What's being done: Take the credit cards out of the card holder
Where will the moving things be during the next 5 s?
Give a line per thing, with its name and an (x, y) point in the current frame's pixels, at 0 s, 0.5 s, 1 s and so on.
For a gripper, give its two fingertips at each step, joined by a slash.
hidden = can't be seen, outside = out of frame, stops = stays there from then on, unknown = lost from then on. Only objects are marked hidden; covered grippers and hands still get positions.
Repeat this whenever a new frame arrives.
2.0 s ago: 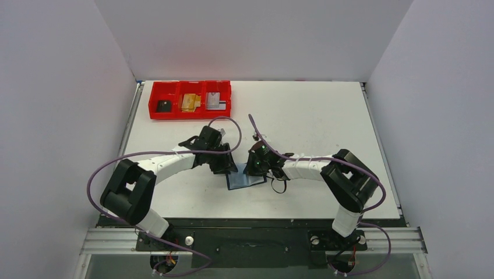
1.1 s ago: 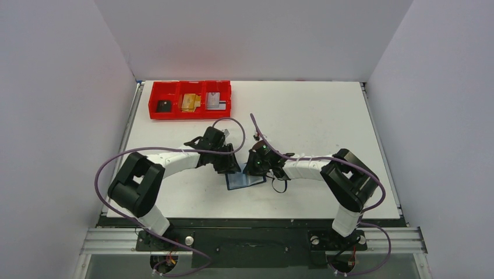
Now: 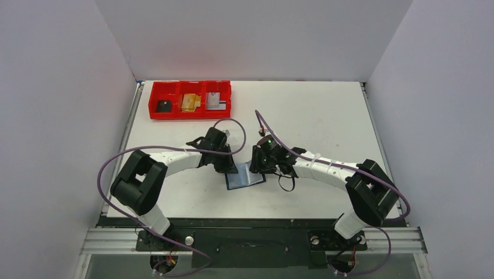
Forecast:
robot's left gripper: (237, 172)/(237, 172) (238, 171)/(238, 171) (247, 167)/(247, 167) (249, 168)/(250, 168) (250, 167)/(256, 166) (253, 166)/(262, 165) (258, 165)/(267, 164) (254, 159)/(264, 157) (233, 155)/(241, 152) (228, 167)/(228, 167) (230, 172)/(230, 172)
robot's right gripper: (251, 169)/(256, 169) (260, 176)/(261, 176) (258, 175)/(258, 175) (258, 175)/(258, 175) (261, 168)/(263, 168) (265, 164)/(266, 164) (267, 162)/(269, 162) (267, 162)/(269, 162) (251, 161)/(256, 161) (239, 170)/(244, 170) (239, 171)/(242, 171)

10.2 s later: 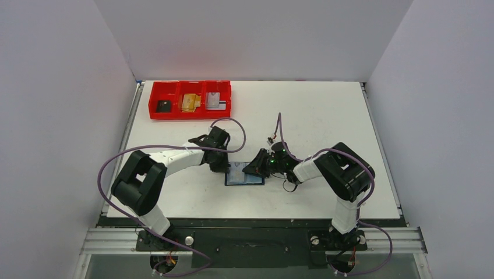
silver credit card: (238, 173) (238, 173) (239, 174) (241, 175) (245, 175) (248, 175) (252, 176) (256, 176) (259, 175) (259, 170) (255, 156)
robot's left gripper: (229, 172)/(229, 172) (229, 172)/(229, 172) (229, 172)/(229, 172) (231, 171)/(231, 171) (231, 170)/(231, 170) (231, 170)/(231, 170) (231, 170)/(231, 170) (232, 170)/(232, 170) (232, 170)/(232, 170) (224, 161)/(230, 159) (229, 146)/(237, 143)
robot's right gripper: (243, 171)/(243, 171) (242, 171)/(243, 171) (242, 172)/(242, 172) (248, 173)/(248, 173) (252, 173)/(252, 173) (255, 174)/(255, 174) (258, 175)/(258, 175) (262, 175)/(262, 175) (265, 176)/(265, 176) (263, 168)/(263, 168) (261, 154)/(261, 154)

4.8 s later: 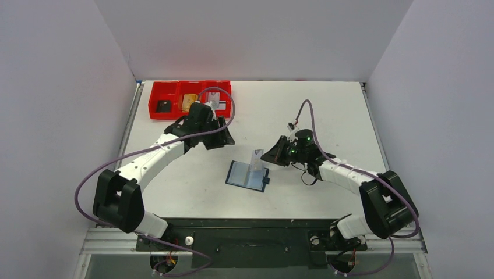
silver credit card: (257, 160) (252, 150) (249, 146) (249, 144) (246, 145) (228, 107) (216, 99) hidden hidden hidden (214, 102)
robot's left gripper: (225, 145)/(233, 142) (238, 144)/(243, 141) (242, 142)/(246, 139) (248, 143)/(249, 142) (246, 143)/(246, 143) (226, 103)/(226, 103) (215, 89)/(215, 89) (212, 95)/(212, 95) (210, 96)/(212, 97) (210, 93)/(216, 95) (215, 84)/(223, 84)
robot's right gripper: (261, 157)/(261, 157) (257, 147)/(257, 147) (256, 144)/(256, 144) (255, 142)/(255, 142) (261, 136)/(270, 143) (270, 143)/(283, 150) (275, 147)/(289, 154) (278, 151)/(293, 157) (278, 152)/(293, 158) (275, 154)/(290, 160) (268, 157)/(284, 161)

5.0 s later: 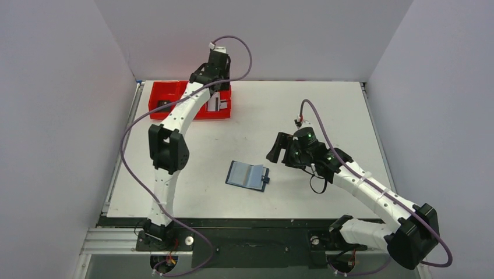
dark blue card holder: (248, 176) (248, 176) (247, 176) (246, 175) (244, 175) (244, 174) (244, 174) (242, 174) stops
robot's left gripper: (215, 85)/(223, 85) (206, 130)/(214, 128) (205, 162)/(212, 161) (211, 166)/(218, 164) (221, 172)/(227, 170) (230, 172)/(235, 170) (234, 174)/(238, 173) (238, 174)/(238, 174) (237, 172)/(237, 172) (250, 175)/(253, 175) (250, 169)/(257, 168)
robot's right gripper: (267, 157)/(283, 161) (246, 164)/(261, 166) (237, 171)/(251, 172) (237, 174)/(245, 174) (244, 174)/(244, 174) (244, 173)/(244, 173) (244, 173)/(244, 173) (242, 172)/(244, 172) (247, 161)/(254, 161) (263, 162)/(270, 163) (266, 162)/(272, 162)

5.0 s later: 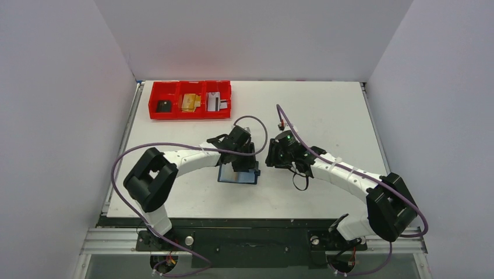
robot's left gripper: (250, 170)/(257, 169) (225, 158)/(232, 156) (212, 166)/(218, 163) (212, 167)/(219, 164) (215, 171)/(222, 169) (218, 169)/(224, 167) (222, 169)/(229, 167) (226, 168)/(232, 166) (232, 168)/(232, 168) (231, 169)/(231, 169) (235, 168)/(235, 168)
robot's right gripper: (266, 162)/(273, 162) (241, 158)/(247, 159) (230, 166)/(238, 166) (229, 169)/(237, 169) (233, 168)/(233, 168) (233, 168)/(233, 168) (234, 168)/(234, 168) (234, 167)/(234, 167) (234, 167)/(234, 167) (242, 162)/(246, 162) (252, 168)/(254, 169)

